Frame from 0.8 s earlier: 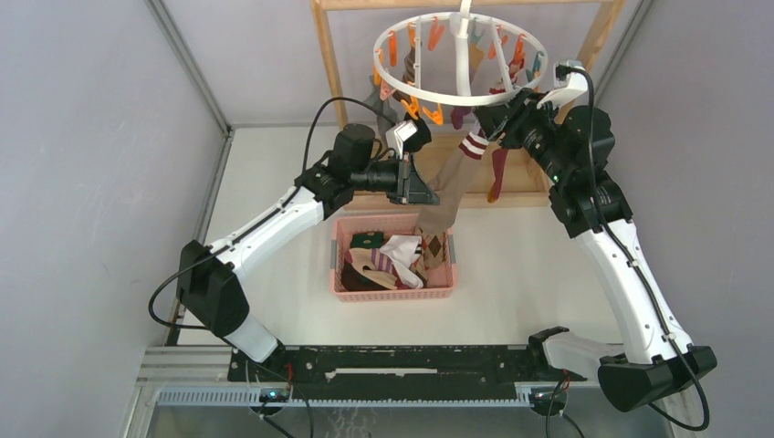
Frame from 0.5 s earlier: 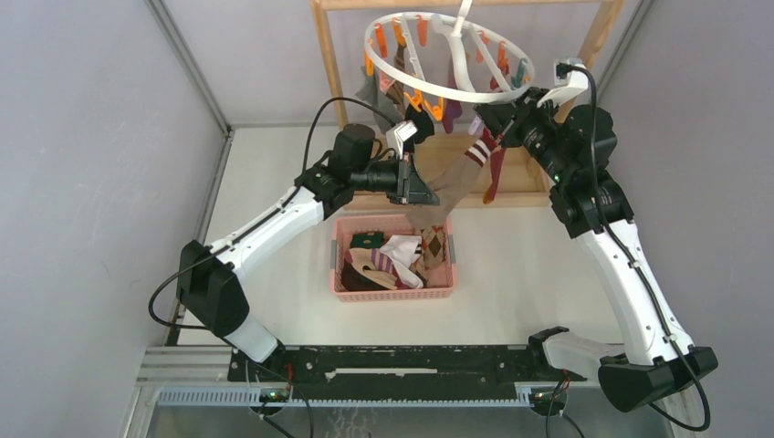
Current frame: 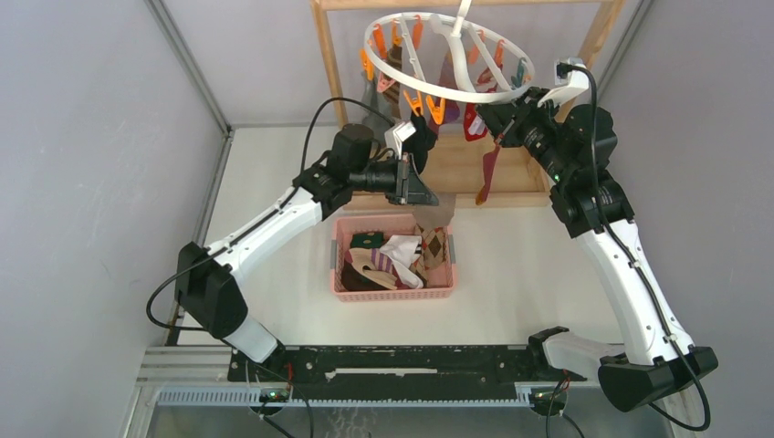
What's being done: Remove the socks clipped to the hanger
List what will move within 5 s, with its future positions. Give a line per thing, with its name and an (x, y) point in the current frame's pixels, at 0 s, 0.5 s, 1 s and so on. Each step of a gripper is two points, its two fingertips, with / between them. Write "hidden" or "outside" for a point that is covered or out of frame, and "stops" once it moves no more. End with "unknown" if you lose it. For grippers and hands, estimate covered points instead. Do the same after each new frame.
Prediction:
taupe sock with striped cuff: (432, 218) (411, 232) (397, 248) (393, 252) (391, 253) (390, 255) (390, 258) stops
white round clip hanger: (449, 59) (450, 60) (451, 60) (455, 60) (459, 59) stops
robot's left gripper: (438, 202)/(438, 202) (422, 205)/(422, 205) (399, 229)/(399, 229) (397, 234)/(397, 234) (395, 239)/(395, 239) (391, 245)/(391, 245) (382, 249)/(389, 250) (370, 242)/(399, 248) (364, 216)/(396, 220) (342, 228)/(375, 229) (339, 230)/(372, 231)
robot's right gripper: (485, 105)/(485, 105) (485, 106)/(485, 106) (483, 106)/(487, 107) (482, 115)/(497, 117) (493, 135)/(511, 138) (500, 170)/(520, 174) (490, 185)/(509, 189) (468, 193)/(489, 196) (428, 228)/(452, 223) (408, 254)/(431, 242) (399, 268)/(420, 255)

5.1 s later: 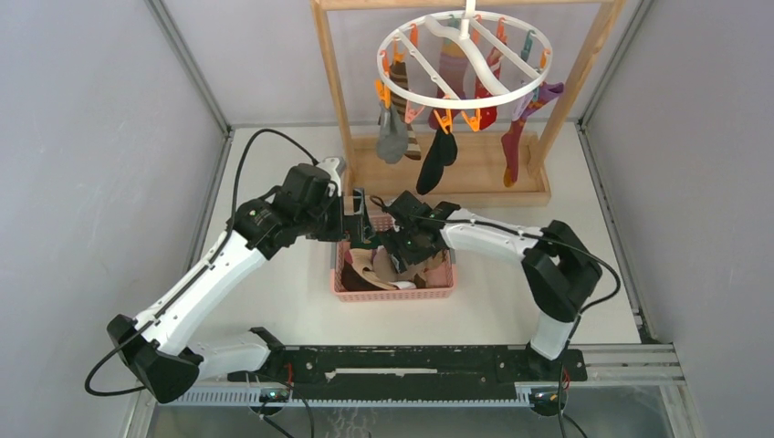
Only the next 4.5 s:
robot's left gripper: (338, 230)/(372, 231) (337, 231)/(370, 231) (325, 218)/(359, 217) (297, 209)/(332, 203) (279, 205)/(315, 205) (265, 216)/(301, 217) (270, 216)/(304, 216) (266, 217)/(300, 216) (250, 223)/(284, 218) (251, 223)/(284, 219)
robot's right gripper: (399, 270)/(420, 257) (399, 272)/(421, 259) (408, 219)/(438, 205) (487, 189)/(523, 190) (524, 186)/(559, 196) (521, 210)/(553, 220) (520, 206)/(552, 214) (525, 211)/(556, 221) (513, 208)/(545, 214) (514, 207)/(546, 213)

